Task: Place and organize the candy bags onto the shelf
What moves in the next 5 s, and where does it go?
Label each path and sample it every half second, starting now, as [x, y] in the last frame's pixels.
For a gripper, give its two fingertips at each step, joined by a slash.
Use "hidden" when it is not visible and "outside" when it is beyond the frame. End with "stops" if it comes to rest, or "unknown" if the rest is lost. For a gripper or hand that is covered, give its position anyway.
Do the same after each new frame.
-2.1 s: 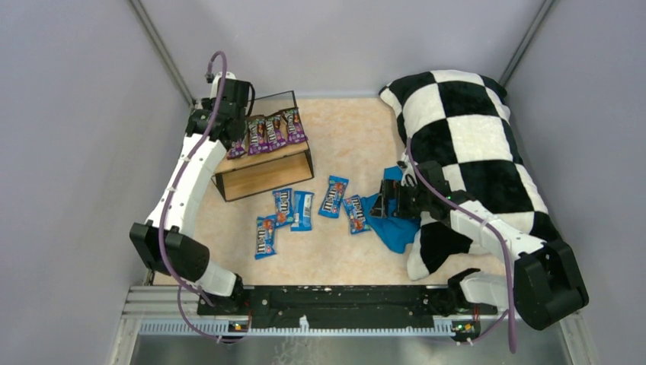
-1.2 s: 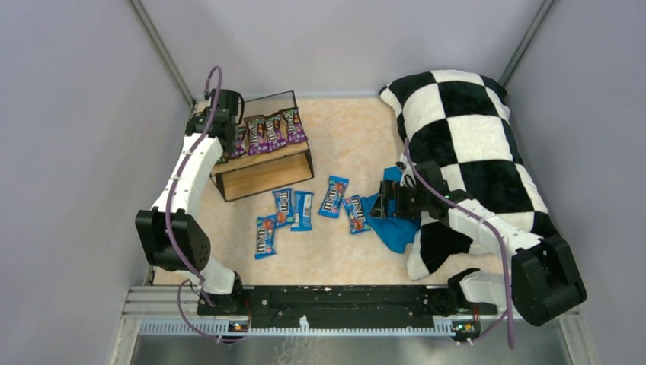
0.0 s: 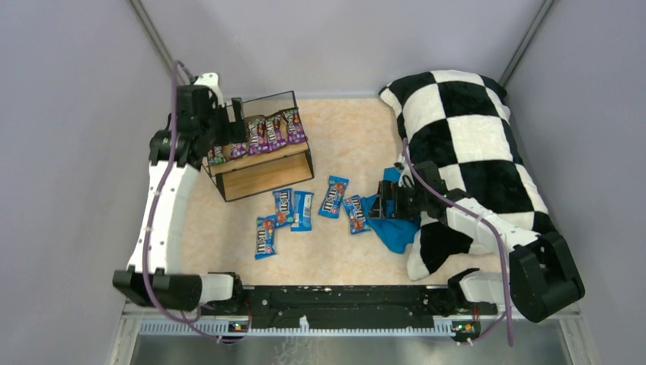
blue candy bag: [334, 197] [334, 197] [334, 197] [333, 197] [327, 205] [322, 215] [322, 217] [322, 218] [322, 219] [316, 220] [306, 217]
blue candy bag: [355, 214] [353, 215] [353, 215] [353, 215] [353, 215] [361, 233] [365, 240] stops
blue candy bag: [302, 211] [302, 211] [302, 211] [302, 211] [302, 211] [300, 211] [300, 211] [300, 211] [300, 211] [295, 214] [287, 217]
blue candy bag: [284, 207] [284, 207] [284, 207] [284, 207] [284, 207] [284, 207] [284, 207] [284, 207] [284, 207] [278, 207] [268, 209]
robot's left gripper: [212, 134]/[244, 130] [277, 198]/[296, 203] [283, 210]/[302, 218] [282, 208]/[301, 216] [280, 206]/[300, 213] [289, 217]/[309, 218] [308, 254]/[329, 247] [317, 226]/[339, 220] [312, 218]/[336, 216] [311, 219]/[328, 218] [295, 226]/[307, 222]
robot's right gripper: [368, 216]/[390, 216] [337, 227]/[361, 223] [325, 208]/[348, 205] [328, 181]/[349, 183] [323, 193]/[337, 192] [321, 218]/[340, 212] [339, 225]/[357, 216] [359, 206]/[380, 200] [370, 207]/[391, 203] stops

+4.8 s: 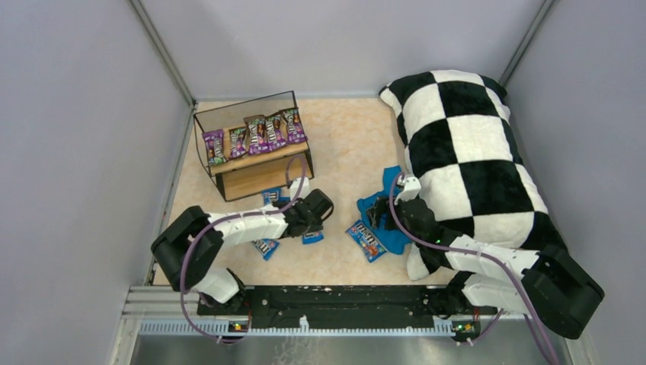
blue candy bag: [311, 222] [295, 207] [300, 191] [303, 186] [303, 183] [303, 179] [302, 173] stops
blue candy bag: [366, 241] [366, 241] [366, 241] [366, 241] [366, 241] [366, 241] [366, 241] [360, 240] [342, 237] [330, 235] [327, 234]
blue candy bag: [291, 216] [281, 221] stops
blue candy bag: [274, 208] [259, 211] stops
blue cloth: [388, 212] [388, 212] [388, 212] [388, 212] [388, 212] [388, 212] [388, 212] [383, 210] [374, 207] [382, 206] [387, 205]
robot's left gripper: [303, 224]/[316, 221] [288, 213]/[298, 208] [291, 193]/[302, 189] [289, 183]/[310, 176] [297, 205]/[309, 200] [307, 196]/[314, 192] [299, 186]/[306, 183] [303, 189]/[320, 184] [281, 178]/[306, 181] [254, 185]/[282, 191] [233, 189]/[263, 193]
robot's right gripper: [367, 209]/[388, 205] [366, 211]/[387, 207] [364, 212]/[385, 207] [364, 212]/[385, 207] [363, 213]/[383, 208] [363, 213]/[383, 208] [363, 213]/[383, 208] [360, 215]/[380, 209] [321, 201]/[343, 196] [354, 198]/[379, 196] [316, 183]/[340, 180]

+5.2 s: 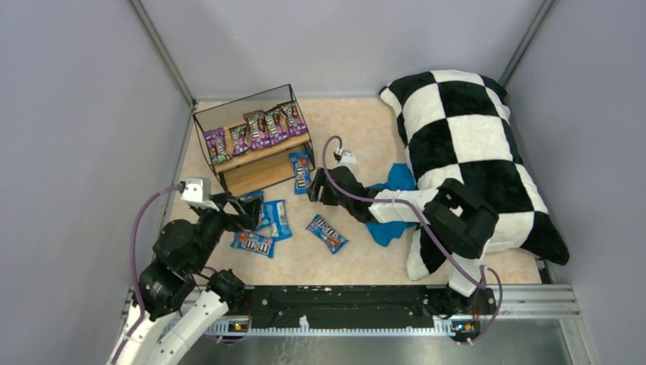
blue candy bag: [302, 172] [301, 170] [297, 176] [294, 188] [293, 189] [290, 194] [288, 197] [285, 197] [287, 197] [294, 177] [292, 161]
robot's right gripper: [308, 190]/[325, 192] [302, 190]/[310, 194] [302, 170]/[309, 174] [299, 170]/[309, 176] [316, 178]/[326, 182] [307, 184]/[310, 186] [299, 205]/[303, 208] [294, 198]/[297, 201] [298, 200]/[298, 200] [303, 176]/[303, 176] [293, 152]/[293, 152]

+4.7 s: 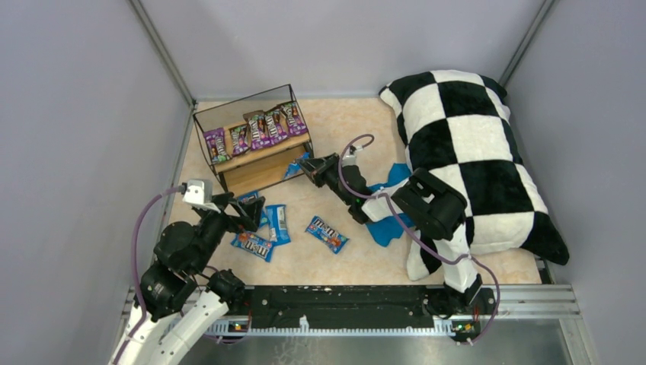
blue candy bag: [327, 234] [327, 234] [327, 234] [327, 234] [327, 234] [327, 234] [327, 234] [326, 234] [323, 234] [312, 232] [305, 217]
robot's right gripper: [297, 160]/[297, 160] [288, 151]/[288, 151] [300, 170]/[300, 170] [300, 164]/[300, 164] [300, 161]/[301, 164] [292, 160]/[303, 174] [307, 205]/[331, 201] [331, 248]/[351, 247] [334, 234]/[344, 241] [327, 236]/[329, 237] [321, 219]/[321, 219]

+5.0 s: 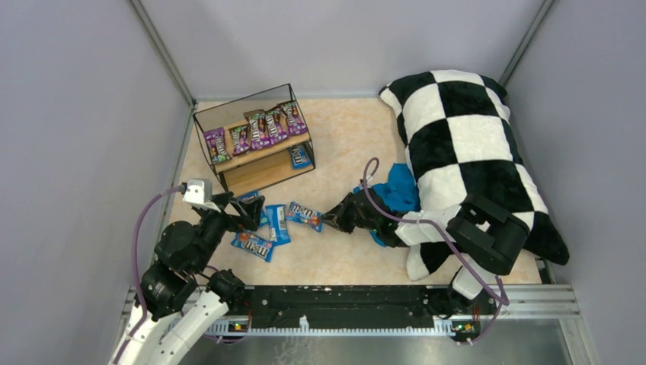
blue candy bag: [305, 216] [283, 171] [282, 161] stops
blue candy bag: [278, 225] [278, 225] [278, 225] [278, 225] [278, 225] [278, 225] [278, 225] [278, 225] [281, 223] [307, 214] hidden
robot's right gripper: [319, 218]/[319, 218] [292, 174]/[292, 174] [286, 159]/[286, 159] [286, 162]/[286, 162] [284, 161]/[287, 168] [289, 181]/[302, 192] [288, 227]/[301, 228] [277, 237]/[289, 238] [285, 236]/[287, 236] [312, 223]/[312, 223] [326, 219]/[334, 213]

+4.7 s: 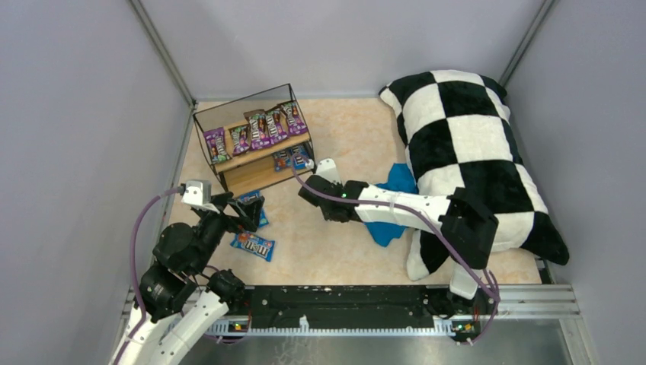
blue candy bag: hidden hidden [332, 202] [330, 200] [326, 196] [324, 198] [300, 200] [274, 198] [265, 175] [264, 167] [264, 165]
robot's right gripper: [334, 207]/[334, 207] [319, 236]/[331, 227] [338, 219]/[352, 223] [333, 211]/[343, 219] [336, 200]/[341, 208] [338, 204]/[339, 204] [325, 210]/[325, 210] [291, 204]/[291, 204] [275, 181]/[275, 182] [268, 169]/[268, 169] [270, 169]/[270, 170]

